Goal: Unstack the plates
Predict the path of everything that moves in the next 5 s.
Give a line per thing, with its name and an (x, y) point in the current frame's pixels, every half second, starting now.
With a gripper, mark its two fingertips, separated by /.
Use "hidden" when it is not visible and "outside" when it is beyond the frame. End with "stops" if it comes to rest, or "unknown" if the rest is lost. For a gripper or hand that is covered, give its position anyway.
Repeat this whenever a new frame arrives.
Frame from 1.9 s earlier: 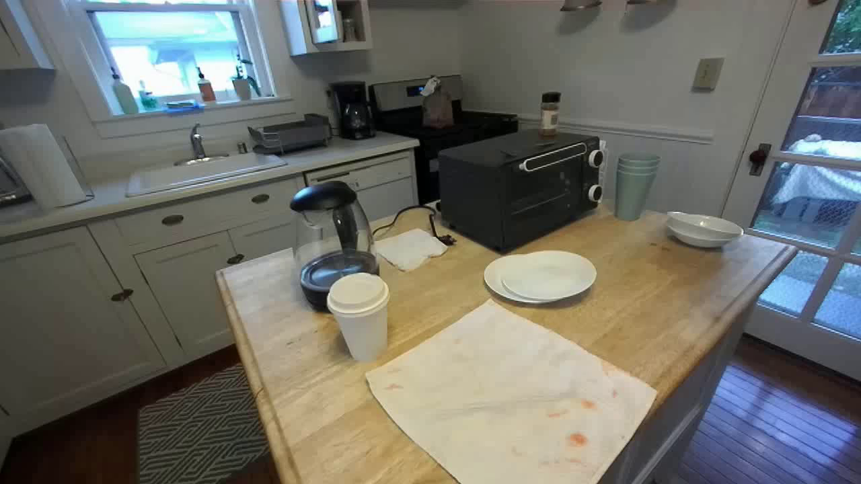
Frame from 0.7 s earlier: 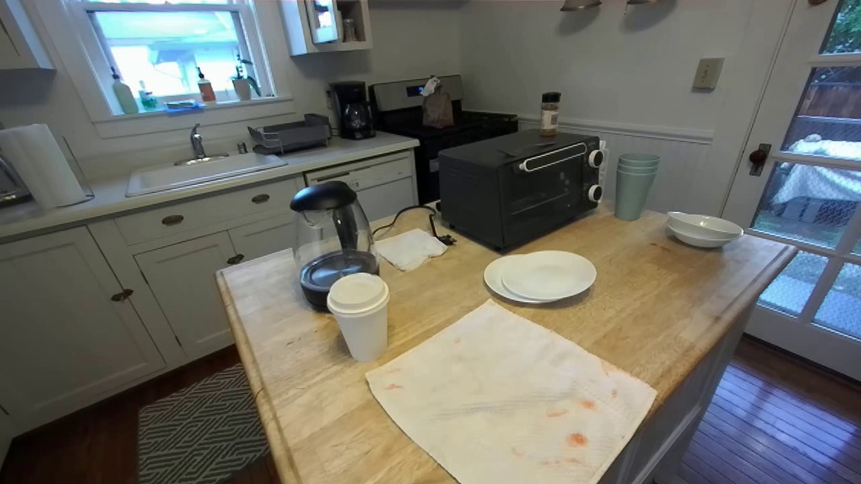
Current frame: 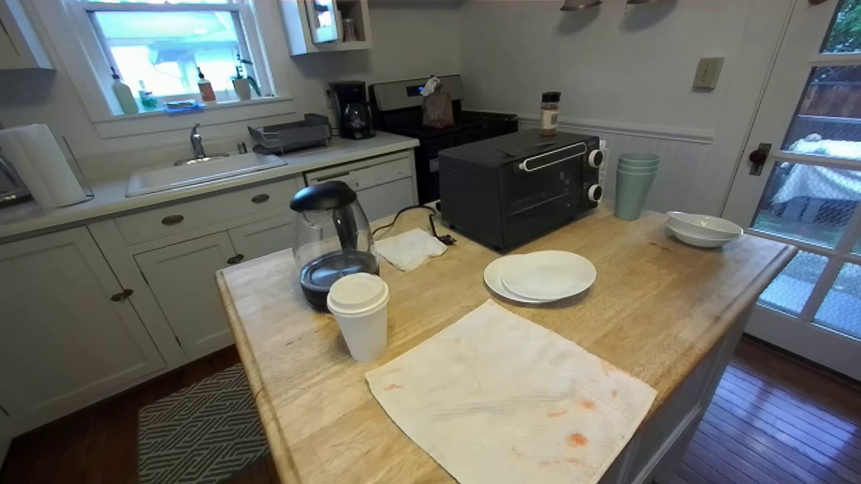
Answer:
gripper: outside (782, 151)/(755, 140) (706, 191)/(676, 174) (691, 205)/(661, 186) (686, 209)/(652, 192) (668, 241)/(630, 222) (639, 261)/(605, 241) (617, 273)/(585, 252) (602, 277)/(575, 259) (593, 277)/(573, 263) (586, 274)/(578, 269)

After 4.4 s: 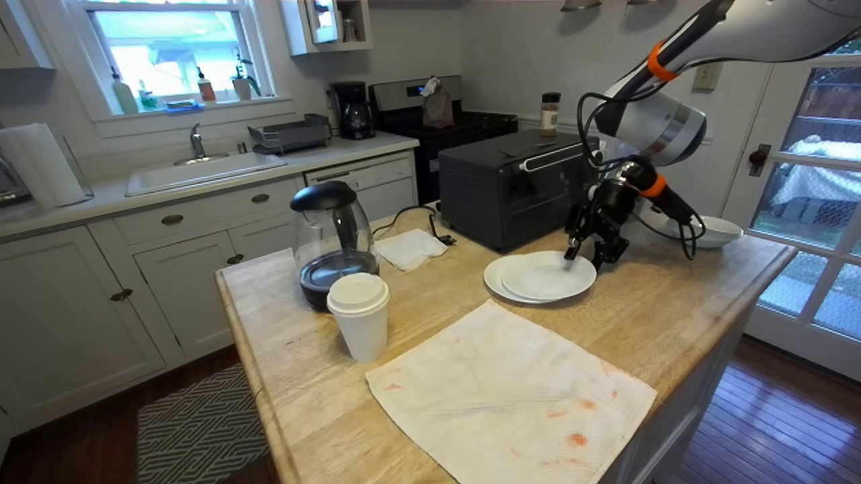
white plate: (549, 276) (547, 273) (545, 271) (544, 269) (546, 269) (555, 271) (569, 275) (588, 283) (600, 288) (611, 294) (621, 299)
gripper: (594, 278)/(573, 263) (587, 275)/(577, 268) (580, 265)/(578, 264) (582, 264)/(580, 263) (583, 264)/(581, 262) (587, 264)/(586, 263) (604, 269)/(602, 267) (618, 269)/(617, 268) (627, 274)/(626, 273) (633, 276)/(633, 275) (643, 278)/(643, 278)

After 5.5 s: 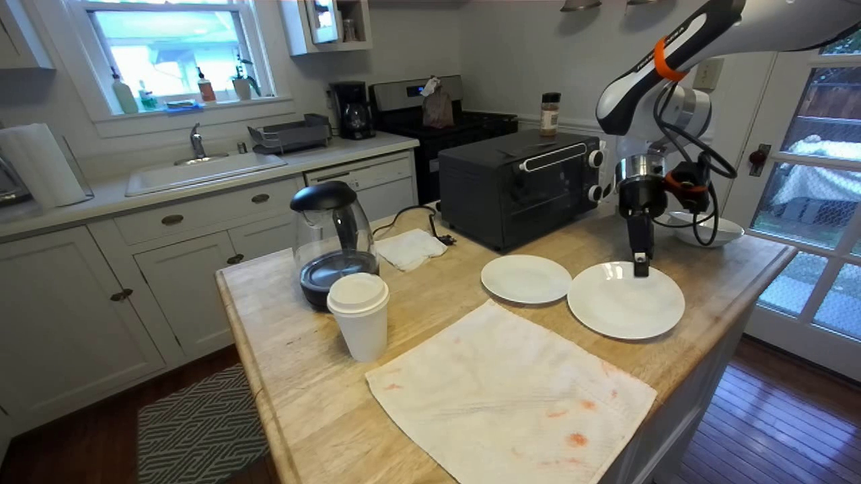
white plate: (626, 300) (619, 302) (614, 306) (611, 309) (611, 311) (610, 312) (609, 314) (608, 317) (607, 319) stops
gripper: (646, 279)/(646, 278) (640, 281)/(640, 280) (633, 284)/(633, 283) (631, 291)/(625, 287) (632, 290)/(619, 281) (626, 291)/(612, 281) (621, 295)/(608, 286) (620, 295)/(607, 286) (618, 299)/(606, 290) (617, 299)/(604, 290) (619, 262)/(604, 256)

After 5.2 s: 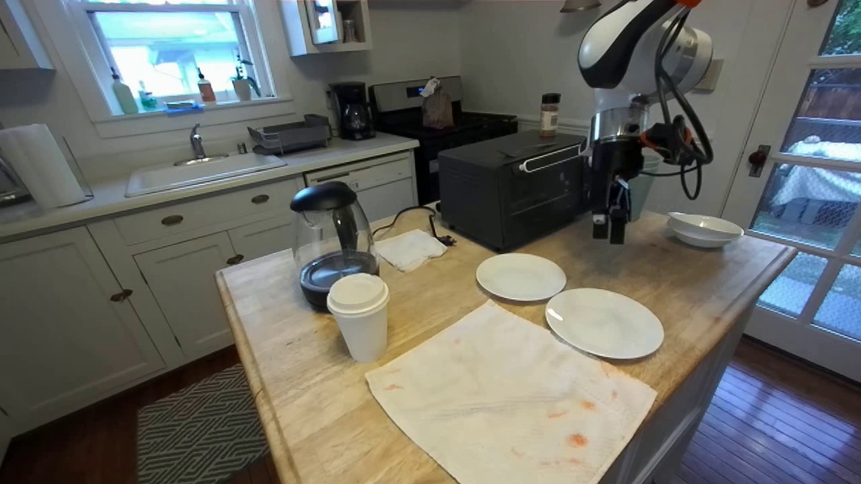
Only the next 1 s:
gripper: (620, 244)/(604, 240) (616, 217)/(600, 222) (623, 209)/(605, 220)

